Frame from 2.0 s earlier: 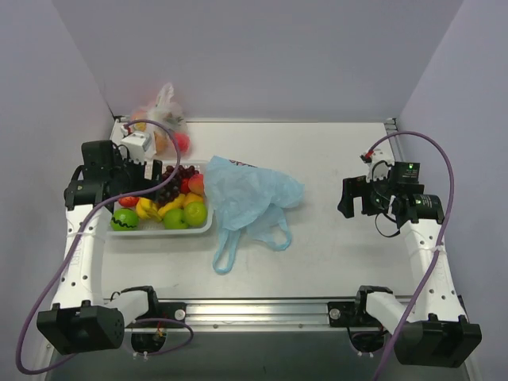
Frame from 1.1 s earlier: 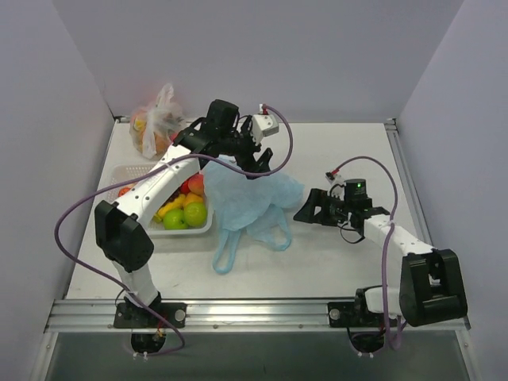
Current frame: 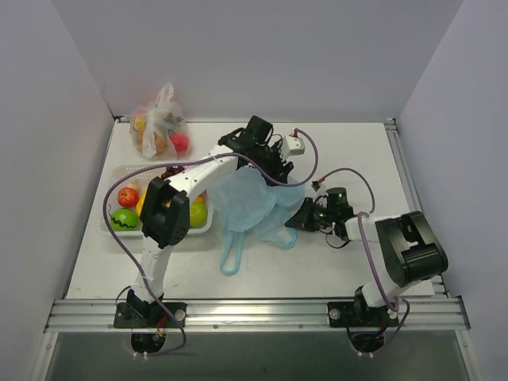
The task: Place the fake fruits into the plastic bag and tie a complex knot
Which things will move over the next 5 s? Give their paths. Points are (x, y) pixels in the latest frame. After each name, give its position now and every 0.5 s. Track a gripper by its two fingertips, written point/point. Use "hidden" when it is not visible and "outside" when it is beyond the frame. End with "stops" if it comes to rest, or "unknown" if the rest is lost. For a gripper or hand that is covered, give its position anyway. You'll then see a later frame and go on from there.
light blue plastic bag: (253, 203) (263, 179) (266, 173) (279, 184) (277, 183) (272, 183) (268, 181) (263, 176) (269, 179) (271, 181) (272, 190)
robot's left gripper: (282, 171)/(286, 185) (271, 138)/(271, 138) (261, 134)/(270, 139) (257, 129)/(271, 137) (218, 158)/(233, 172) (208, 166)/(224, 181) (205, 166)/(221, 182) (228, 186)/(240, 211) (231, 179)/(245, 193) (211, 173)/(211, 173) (187, 144)/(206, 155)
robot's right gripper: (286, 224)/(288, 224) (305, 220)/(307, 220) (310, 223)/(320, 224) (302, 227)/(325, 209) (292, 232)/(310, 214) (286, 224)/(306, 205) (293, 224)/(295, 222) (286, 200)/(287, 199) (281, 193)/(282, 193) (303, 181)/(303, 182) (302, 190)/(303, 191)

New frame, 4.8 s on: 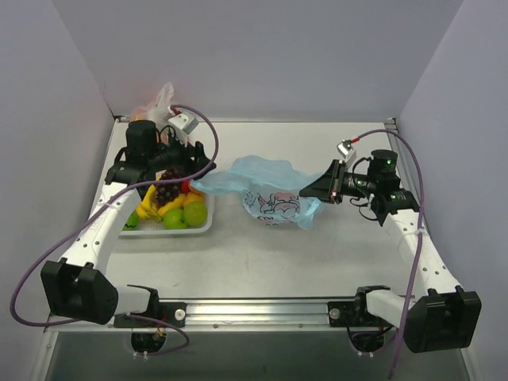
light blue plastic bag: (270, 190) (277, 190) stops
green pear: (195, 214) (195, 214) (195, 214) (195, 214) (204, 199) (245, 190) (276, 195) (269, 197) stops
robot's left gripper: (199, 152)/(215, 164) (157, 162)/(177, 170) (189, 207)/(205, 219) (188, 204)/(206, 217) (191, 203)/(206, 216) (248, 185)/(255, 207) (267, 177)/(280, 197) (236, 182)/(248, 203) (231, 164)/(241, 185) (168, 167)/(188, 178) (179, 190)/(202, 188)
robot's right gripper: (300, 192)/(301, 193) (308, 189)/(309, 190) (311, 188)/(311, 190) (310, 192)/(311, 194) (310, 194)/(311, 196) (309, 194)/(309, 196) (310, 192)/(310, 194) (317, 187)/(317, 189) (314, 194)/(314, 196) stops

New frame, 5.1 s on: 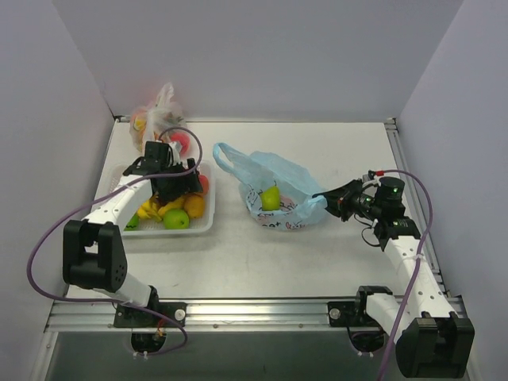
pink-orange peach: (198, 185) (198, 185) (198, 180) (204, 166) (260, 189) (284, 203) (300, 204) stops
robot's left gripper: (180, 195)/(202, 190) (187, 189)/(207, 180) (191, 185)/(205, 179) (187, 164)/(202, 165) (254, 179)/(264, 194) (250, 165)/(265, 185) (148, 181)/(171, 186) (140, 211)/(162, 212) (140, 187)/(161, 194) (162, 176)/(181, 183) (169, 176)/(180, 181)

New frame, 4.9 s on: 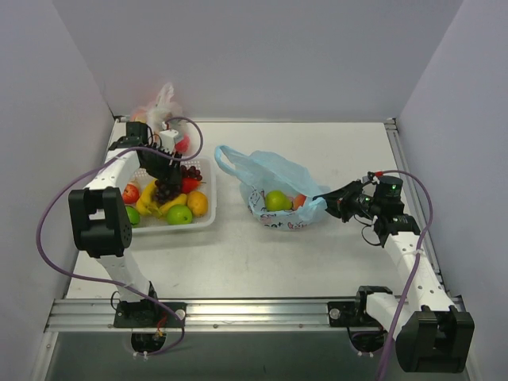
bunch of dark red grapes: (175, 181) (173, 177) (170, 170) (205, 132) (251, 169) (261, 192) (274, 184) (279, 195) (275, 213) stops
robot's left gripper: (169, 176)/(181, 181) (170, 173)/(172, 174) (168, 159)/(170, 160) (197, 121)/(199, 123) (251, 158)/(252, 160) (262, 183)/(264, 184) (277, 176)/(279, 177) (277, 187)/(280, 189) (237, 145)/(250, 156) (117, 176)/(141, 179) (137, 212)/(162, 212)

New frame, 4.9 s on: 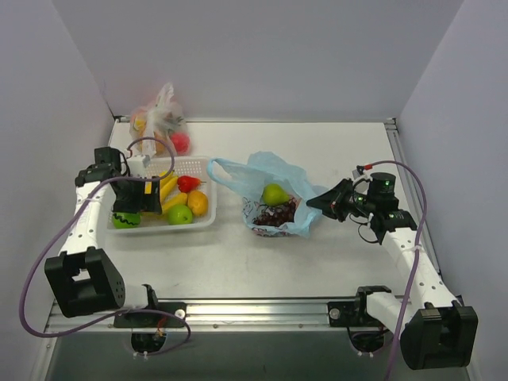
small green striped watermelon: (126, 217) (126, 217) (128, 217) (131, 216) (142, 209) (216, 203) (272, 195) (269, 183) (250, 207) stops
robot's left gripper: (136, 212)/(161, 212) (125, 207)/(151, 204) (118, 208)/(143, 212) (119, 215)/(142, 222) (116, 195)/(140, 201) (196, 152)/(212, 171) (266, 189)/(276, 208) (265, 173)/(279, 192) (261, 173)/(274, 188) (234, 148)/(251, 160) (139, 178)/(155, 196)

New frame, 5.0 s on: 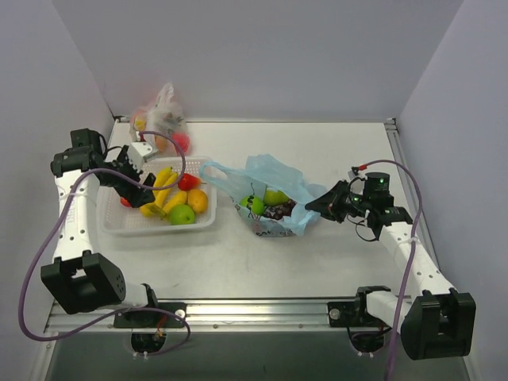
light blue plastic bag: (271, 194) (271, 194) (271, 194) (271, 194) (271, 194) (271, 194) (274, 196) (277, 199) (278, 200) (279, 200) (282, 196)
yellow banana bunch: (159, 192) (159, 192) (158, 189) (155, 181) (161, 132) (227, 181) (257, 208) (272, 219) (273, 217) (278, 199) (285, 178)
robot's left gripper: (140, 180)/(155, 199) (160, 197)/(159, 219) (162, 204)/(160, 215) (159, 202)/(157, 208) (163, 166)/(163, 174) (223, 205)/(221, 215) (264, 233)/(259, 240) (268, 230)/(264, 236) (273, 214)/(269, 220) (275, 202)/(276, 208) (294, 176)/(296, 182)

